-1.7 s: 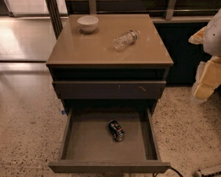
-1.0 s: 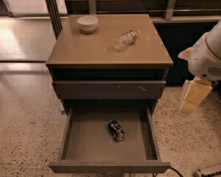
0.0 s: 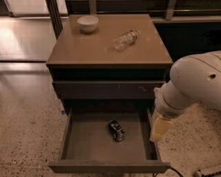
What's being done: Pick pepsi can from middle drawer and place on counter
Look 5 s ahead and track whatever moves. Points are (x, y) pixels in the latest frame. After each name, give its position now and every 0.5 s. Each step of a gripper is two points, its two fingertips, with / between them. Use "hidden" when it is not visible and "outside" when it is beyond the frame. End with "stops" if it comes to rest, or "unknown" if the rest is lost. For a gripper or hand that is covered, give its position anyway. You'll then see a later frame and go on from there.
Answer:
robot gripper: (153, 141)/(154, 90) (148, 142)/(150, 92) (141, 139)/(142, 94) (133, 138)/(135, 96) (131, 140)/(134, 101) (130, 141)/(133, 103) (126, 145)/(129, 108) (120, 150)/(123, 115) (117, 153)/(121, 119) (115, 152)/(118, 118) (114, 152)/(117, 120)

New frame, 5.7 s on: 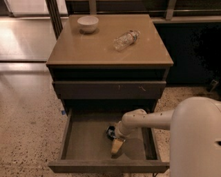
blue pepsi can: (115, 135) (115, 142) (114, 142) (114, 141) (113, 143) (113, 143) (111, 142) (107, 134) (102, 119) (103, 112) (106, 95)
robot gripper: (113, 153)/(116, 124) (113, 152)/(115, 125) (112, 149)/(114, 129) (112, 147)/(113, 132) (112, 149)/(113, 134) (111, 150)/(112, 132) (109, 150)/(109, 132) (107, 144)/(105, 124) (102, 130)/(98, 109) (102, 124)/(100, 103) (105, 107)/(104, 85)

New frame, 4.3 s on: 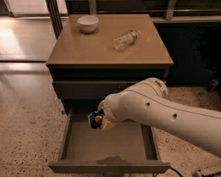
blue pepsi can: (102, 118) (105, 101) (109, 83) (112, 70) (112, 65) (114, 48) (121, 39) (130, 40) (133, 46) stops
robot gripper: (101, 130)/(98, 109) (104, 113)/(103, 91) (109, 95)/(107, 72) (112, 83)/(110, 59) (111, 77)/(109, 54) (113, 60)/(110, 38) (119, 51)/(117, 29) (127, 52)/(126, 30) (130, 57)/(130, 35) (130, 58)/(130, 38) (132, 57)/(131, 38)

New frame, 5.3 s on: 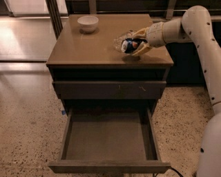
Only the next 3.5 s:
robot gripper: (133, 55)/(132, 36) (135, 57)/(134, 39) (135, 58)/(134, 40) (135, 59)/(135, 38) (136, 62)/(136, 32) (137, 64)/(138, 26) (137, 65)/(139, 24) (140, 58)/(143, 14)

